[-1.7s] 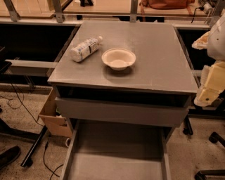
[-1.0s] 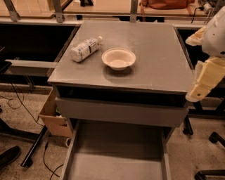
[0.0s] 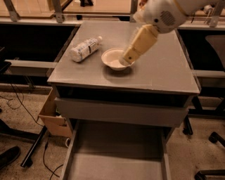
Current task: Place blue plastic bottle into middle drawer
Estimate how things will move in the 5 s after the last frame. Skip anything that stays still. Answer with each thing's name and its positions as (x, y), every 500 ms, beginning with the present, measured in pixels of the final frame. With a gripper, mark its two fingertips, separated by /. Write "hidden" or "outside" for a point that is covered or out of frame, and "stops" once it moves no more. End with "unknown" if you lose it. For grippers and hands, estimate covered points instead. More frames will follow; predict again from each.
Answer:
robot gripper with yellow fingers: (123, 63)/(134, 17) (123, 61)/(137, 16) (120, 61)/(136, 15) (106, 63)/(122, 24) (100, 62)/(115, 28) (99, 60)/(112, 29) (95, 60)/(107, 30) (89, 61)/(101, 29) (84, 60)/(91, 25) (82, 58)/(83, 22) (86, 56)/(83, 21)

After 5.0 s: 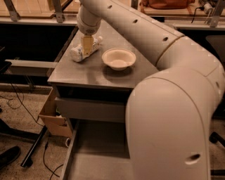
robot gripper with yellow fingers: (86, 56)/(83, 21) (91, 54)/(83, 21) (96, 53)/(84, 22) (100, 53)/(83, 23) (102, 54)/(78, 26) (102, 55)/(73, 30) (98, 56)/(68, 33) (94, 58)/(65, 35) (90, 59)/(65, 37) (88, 51)/(74, 42) (90, 50)/(78, 41)

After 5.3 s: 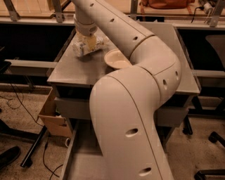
clear plastic bottle with label: (90, 46) (95, 40) (98, 39) (100, 40) (95, 34) (88, 35) (82, 52) (102, 88) (121, 122) (131, 147) (123, 152)
robot gripper with yellow fingers: (91, 49)/(81, 41) (95, 45)/(86, 33) (99, 45)/(91, 30) (101, 46)/(93, 31) (96, 42)/(88, 24) (91, 45)/(82, 23) (86, 65)/(77, 37) (109, 100)/(100, 74) (127, 134)/(119, 109) (137, 158)/(129, 134) (128, 162)/(122, 140)

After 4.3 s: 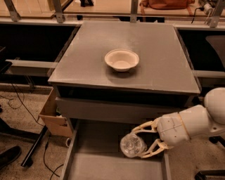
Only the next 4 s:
clear plastic bottle with label: (133, 146) (125, 151) (118, 156) (108, 158) (99, 154) (99, 146) (101, 141) (105, 137) (108, 136)
robot gripper with yellow fingers: (140, 156)/(132, 132) (131, 161)/(125, 138) (122, 165)/(117, 144) (112, 167)/(109, 147) (102, 164)/(101, 144) (99, 156)/(103, 138) (100, 150)/(105, 133) (103, 145)/(108, 129) (106, 144)/(110, 128)

